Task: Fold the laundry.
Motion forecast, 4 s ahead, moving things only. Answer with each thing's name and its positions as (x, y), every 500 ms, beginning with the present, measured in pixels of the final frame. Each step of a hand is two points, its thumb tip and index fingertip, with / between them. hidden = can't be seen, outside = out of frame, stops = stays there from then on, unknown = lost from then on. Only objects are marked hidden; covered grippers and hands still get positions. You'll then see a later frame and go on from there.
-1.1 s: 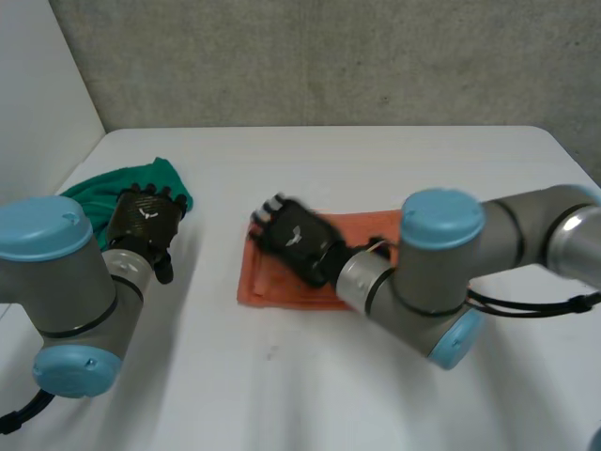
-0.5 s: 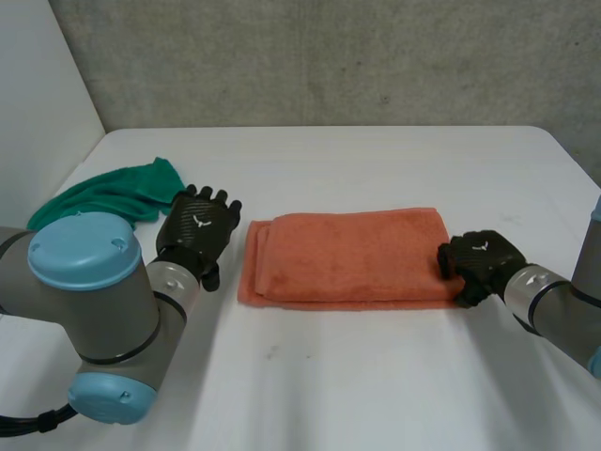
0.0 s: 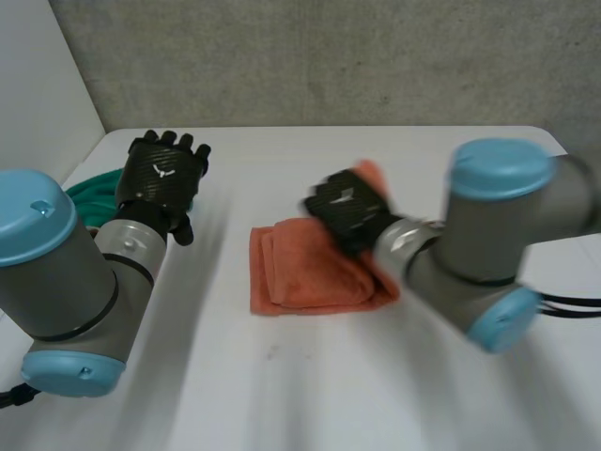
orange towel: (329, 254) (321, 257) (313, 261) (306, 264) (306, 264) (306, 264) (332, 256) (459, 216) (534, 192)
left robot hand: (185, 241)/(205, 149) (211, 246)/(231, 157) (237, 251)/(258, 165) (264, 255)/(288, 168) (284, 252)/(325, 152) (282, 257)/(322, 158) stops
right robot hand: (343, 246)/(310, 209) (355, 251)/(326, 199) (367, 255)/(342, 190) (381, 269)/(361, 194) (387, 313)/(374, 246) (345, 310)/(334, 259) (376, 275)/(369, 246) (512, 227)/(503, 207) (593, 198)/(584, 183)

